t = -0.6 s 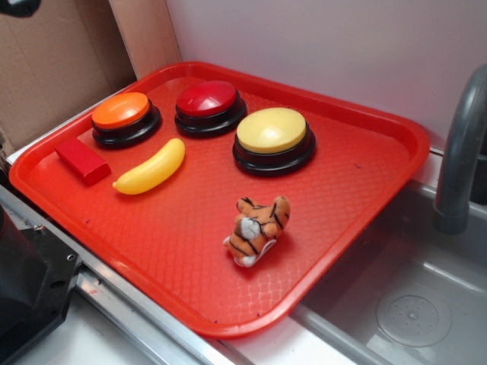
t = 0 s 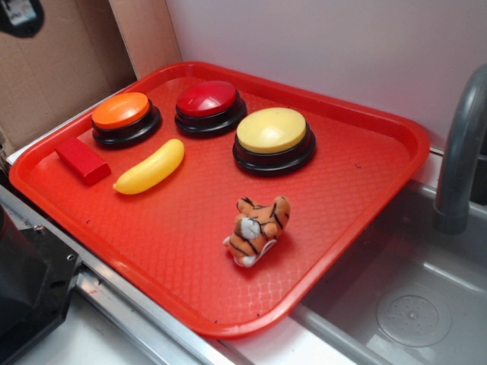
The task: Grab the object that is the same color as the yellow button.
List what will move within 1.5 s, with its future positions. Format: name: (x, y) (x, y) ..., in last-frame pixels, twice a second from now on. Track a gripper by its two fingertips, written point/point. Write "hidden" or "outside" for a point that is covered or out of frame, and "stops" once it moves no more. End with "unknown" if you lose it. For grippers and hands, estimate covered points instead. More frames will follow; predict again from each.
robot's right gripper: outside/(34, 32) (81, 97)/(118, 116) (139, 160)/(179, 183) (166, 165)/(199, 182)

